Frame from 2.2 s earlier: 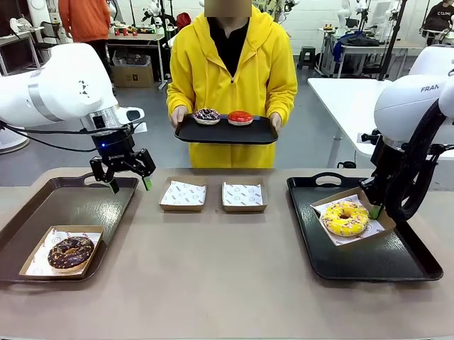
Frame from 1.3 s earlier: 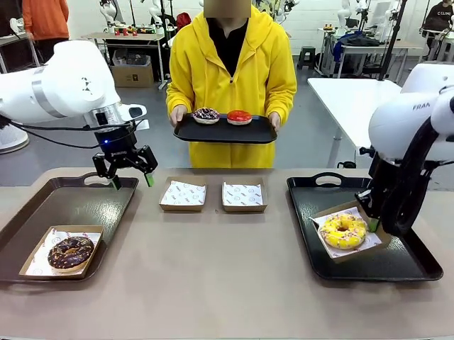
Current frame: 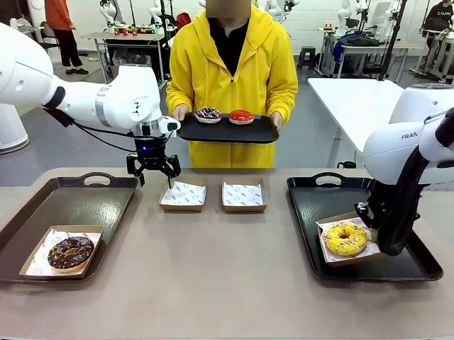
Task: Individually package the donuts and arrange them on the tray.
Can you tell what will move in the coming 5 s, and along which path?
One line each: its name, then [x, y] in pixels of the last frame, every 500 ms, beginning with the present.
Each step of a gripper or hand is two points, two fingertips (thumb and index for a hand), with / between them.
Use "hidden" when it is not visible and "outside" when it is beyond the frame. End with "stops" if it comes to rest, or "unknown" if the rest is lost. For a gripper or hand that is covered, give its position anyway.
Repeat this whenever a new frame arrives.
yellow sprinkled donut: [345, 238] [343, 240] [340, 241] [338, 242] [335, 244] stops
paper-lined cardboard box: [353, 238] [350, 240] [347, 242] [345, 243] stops
paper-lined cardboard box: [184, 194] [184, 194] [184, 194] [184, 194] [183, 194] [181, 195] [181, 191] [181, 166] [183, 147] stops
hand on the left: [182, 119]/[177, 127] [182, 119]/[178, 126] [182, 119]/[178, 126] [182, 119]/[178, 126] [183, 118]/[179, 125] [182, 118]/[178, 125] [181, 118]/[177, 125] [181, 117]/[176, 125] [185, 108]/[178, 117] [205, 109]/[205, 117] [215, 119]/[217, 125]
robot's left gripper: [171, 187]/[144, 186] [172, 192]/[145, 191] [172, 195]/[145, 194] [170, 195]/[149, 194] [164, 194]/[162, 194] [164, 195]/[164, 195] [164, 195]/[163, 195] [161, 161]/[161, 161] [164, 141]/[163, 141] stops
robot's right gripper: [377, 239]/[377, 239] [375, 242]/[374, 241] [370, 244]/[369, 244] [373, 243]/[365, 242] [380, 242]/[357, 241] [388, 238]/[351, 237] [386, 230]/[350, 229] [412, 200]/[395, 184] outside outside outside

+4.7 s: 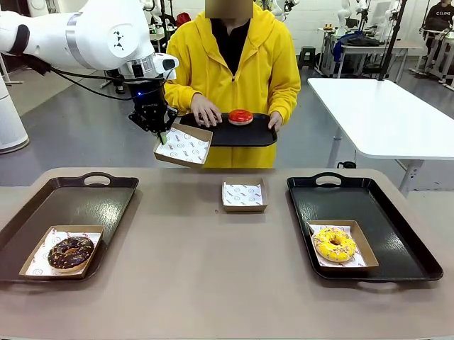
paper-lined cardboard box: [184, 146] [184, 146] [184, 146] [184, 147] [184, 147] [184, 147] [155, 138] [95, 153] [86, 166] [86, 167] [87, 176]
chocolate donut with white drizzle: [207, 116] [202, 122] [197, 128] [193, 133] [189, 138] [186, 143] [157, 135] [102, 152] [94, 164] [94, 165] [95, 174]
red glazed donut: [240, 118] [242, 118] [243, 119] [242, 119] [238, 119] [234, 120] [226, 119] [223, 119] [226, 119] [236, 119] [240, 119]
small black tray: [226, 130] [228, 130] [230, 131] [229, 132] [224, 131] [220, 130] [213, 130] [209, 130] [212, 130] [223, 130] [227, 129]
hand on the left: [216, 115]/[221, 121] [215, 122]/[214, 128] [213, 129]/[208, 135] [206, 131]/[199, 137] [192, 125]/[186, 132] [178, 119]/[173, 127] [166, 120]/[162, 128] [162, 125]/[157, 130] [165, 125]/[161, 131] [175, 124]/[171, 131] [179, 124]/[176, 131]
hand on the right: [270, 127]/[276, 132] [271, 128]/[277, 132] [272, 128]/[279, 132] [271, 129]/[278, 133] [267, 129]/[274, 133] [263, 130]/[270, 134] [256, 128]/[262, 132] [253, 128]/[259, 132] [256, 128]/[262, 132] [266, 128]/[273, 132] [272, 127]/[278, 131]
robot's left gripper: [164, 142]/[163, 142] [164, 142]/[163, 142] [164, 142]/[163, 142] [164, 142]/[163, 142] [164, 142]/[163, 142] [164, 142]/[163, 142] [135, 135]/[135, 135] [75, 148]/[74, 148] [63, 164]/[62, 165] [63, 164]/[63, 164] [66, 174]/[65, 174]
robot's right gripper: outside outside outside outside outside outside [425, 171]/[419, 144] [344, 151]/[324, 131] [331, 154]/[310, 137] [329, 155]/[308, 137] [313, 165]/[285, 158]

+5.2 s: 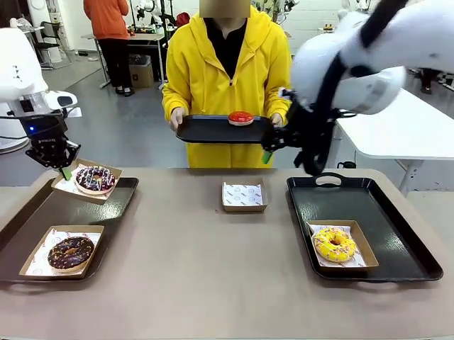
paper-lined cardboard box: [87, 181] [87, 188] [87, 188] [87, 188] [88, 193] [90, 194] [96, 196] stops
paper-lined cardboard box: [244, 195] [244, 195] [244, 195] [244, 195] [244, 195] [244, 195] [244, 195] [245, 195] [248, 195] [247, 191] [245, 181]
chocolate donut with white drizzle: [95, 180] [95, 186] [95, 186] [95, 186] [96, 192] [98, 193] [104, 195] stops
robot's left gripper: [67, 179]/[67, 179] [68, 184]/[67, 184] [68, 184]/[67, 184] [68, 184]/[67, 184] [69, 190]/[69, 190] [71, 191]/[71, 191] [79, 194]/[78, 194] [88, 192]/[68, 193] [89, 191]/[60, 191] [89, 191]/[60, 191] [80, 168]/[52, 177]
robot's right gripper: [295, 166]/[265, 162] [281, 166]/[252, 167] [279, 172]/[251, 171] [277, 173]/[250, 172] [278, 184]/[250, 183] [282, 194]/[254, 193] [282, 198]/[255, 197] [276, 199]/[259, 199] [268, 199]/[266, 199] [267, 199]/[267, 198] [266, 183]/[265, 183]

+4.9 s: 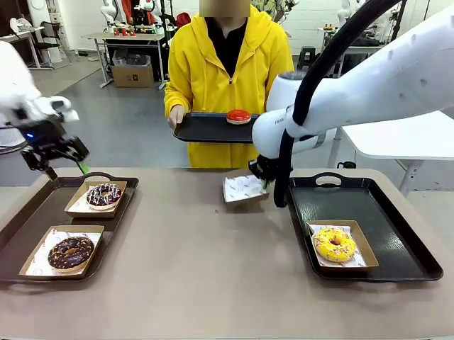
paper-lined cardboard box: [245, 187] [245, 159] [241, 153] [240, 157] [240, 156] [240, 157] [240, 157] [243, 157] [272, 157] [320, 162] [332, 170]
red glazed donut: [238, 116] [239, 116] [239, 116] [239, 118] [228, 108] [233, 147] [238, 152] [241, 153] [267, 154] [314, 161] [324, 170]
small black tray: [225, 127] [226, 128] [226, 127] [226, 130] [231, 130] [238, 130] [230, 131] [219, 133] [210, 132] [206, 132] [214, 132]
hand on the left: [179, 122]/[175, 129] [179, 121]/[175, 130] [221, 107]/[219, 115] [245, 118]/[254, 119] [238, 109]/[246, 109] [245, 138]/[250, 146] [227, 119]/[228, 128] [189, 120]/[186, 128] [165, 127]/[160, 132] [161, 128]/[156, 132] [167, 129]/[162, 135]
hand on the right: outside outside outside outside outside [286, 126]/[290, 130] outside [258, 129]/[263, 133] [255, 128]/[260, 133] [251, 129]/[257, 133] [257, 127]/[263, 131]
robot's left gripper: [87, 178]/[57, 183] [23, 139]/[7, 163] outside outside stops
robot's right gripper: [266, 189]/[266, 189] [267, 161]/[267, 161] [264, 153]/[264, 153] [264, 157]/[263, 157] [264, 156]/[263, 156] [264, 156]/[263, 156] [264, 156]/[263, 156] [264, 156]/[263, 156] [303, 145]/[302, 145] [366, 154]/[365, 154] [353, 171]/[352, 171]

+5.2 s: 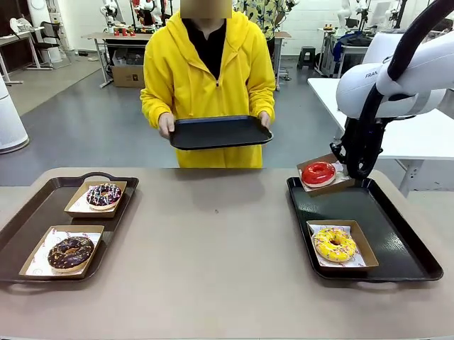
paper-lined cardboard box: [326, 174] [326, 174] [323, 181] [321, 188] [319, 191] [317, 194] stops
red glazed donut: [319, 174] [319, 174] [316, 181] [313, 188] [312, 191] stops
small black tray: [221, 132] [259, 122] [294, 114] [322, 110] [343, 112] [362, 120] [377, 128] [384, 130] stops
hand on the left: [172, 130]/[168, 137] [218, 125]/[217, 132] [263, 120]/[264, 127] [302, 120]/[305, 127] [332, 129]/[338, 135] [359, 137]/[367, 143] [382, 143]/[391, 149] [392, 143]/[402, 147] [392, 141]/[403, 147] stops
hand on the right: [263, 125]/[268, 129] [289, 111]/[296, 113] [302, 100]/[311, 100] [311, 95]/[321, 94] [317, 97]/[328, 96] outside outside outside outside [359, 117]/[367, 113] [359, 117]/[367, 113]
robot's right gripper: [347, 173]/[347, 173] [348, 173]/[347, 173] [346, 177]/[346, 177] [340, 193]/[339, 193] [339, 194]/[337, 194] [344, 194]/[332, 194] [353, 193]/[326, 192] [356, 193]/[326, 192] [363, 178]/[336, 173] [363, 178]/[336, 173] [364, 173]/[338, 165]

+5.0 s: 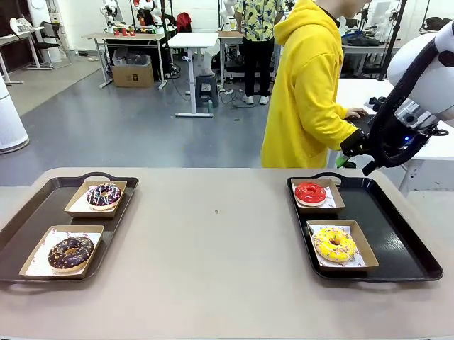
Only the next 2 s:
robot's right gripper: [364, 173]/[338, 165] [363, 181]/[336, 176] [369, 164]/[354, 147] [422, 176]/[427, 148] [432, 184]/[438, 155]

